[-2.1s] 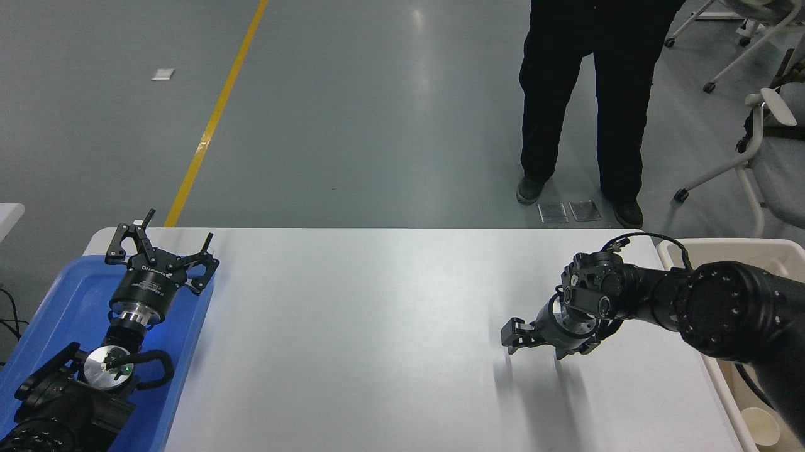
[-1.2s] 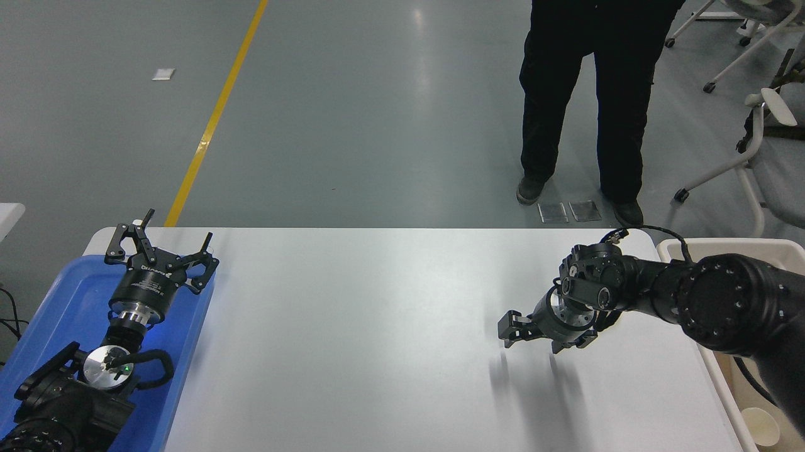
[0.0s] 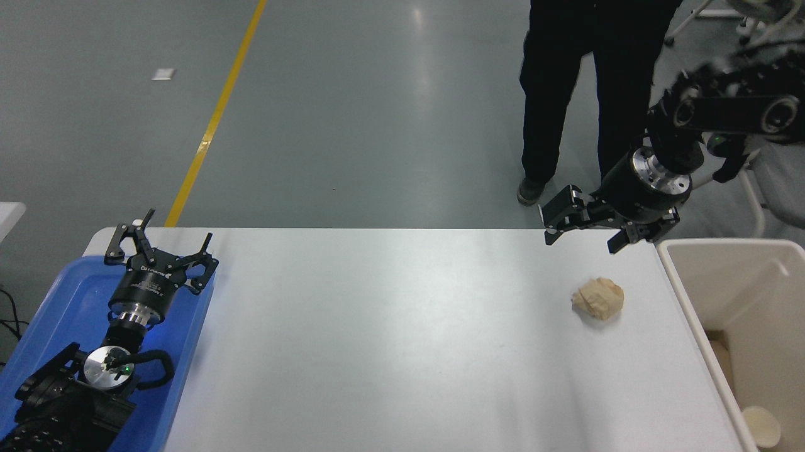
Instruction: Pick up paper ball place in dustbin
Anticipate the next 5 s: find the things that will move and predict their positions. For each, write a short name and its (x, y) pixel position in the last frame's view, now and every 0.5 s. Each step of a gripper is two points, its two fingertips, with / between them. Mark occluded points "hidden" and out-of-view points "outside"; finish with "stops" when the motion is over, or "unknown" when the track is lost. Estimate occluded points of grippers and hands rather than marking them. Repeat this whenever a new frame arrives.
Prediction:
crumpled brown paper ball: (599, 299) (599, 299) (599, 299) (599, 299) (599, 299) (599, 299) (599, 299) (599, 299) (602, 298) (607, 296) (618, 285)
robot's right gripper: (553, 242)/(612, 251) (581, 180)/(652, 189) (596, 189)/(669, 198) (600, 214)/(664, 225) (611, 229)/(667, 243) (584, 273)/(631, 292) (581, 291)/(625, 306) (587, 297)/(621, 309) (603, 313)/(603, 313) (614, 303)/(614, 303) (629, 295)/(629, 295)

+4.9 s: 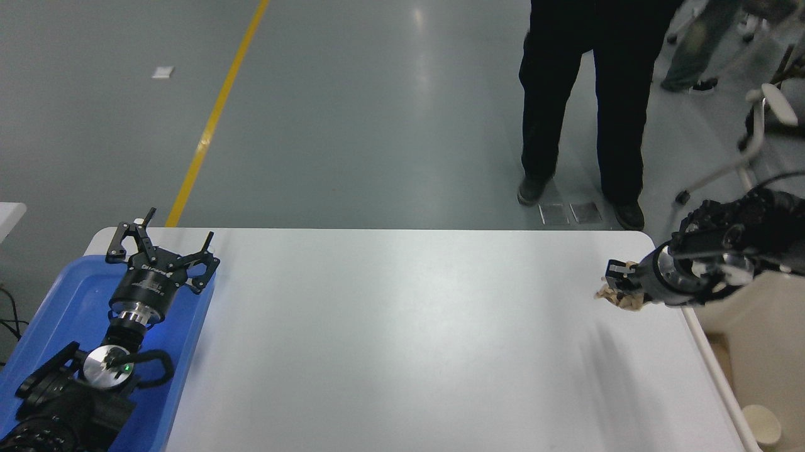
crumpled brown paper ball: (623, 288) (599, 276) (625, 244) (760, 245) hidden (803, 305) (803, 336) (773, 371) hidden hidden hidden
robot's right gripper: (633, 298)/(633, 298) (610, 284)/(610, 284) (630, 259)/(630, 259) (778, 255)/(778, 255) outside outside (803, 329)/outside outside (776, 333)/outside (713, 294)/(774, 318) (616, 263)/(680, 278)

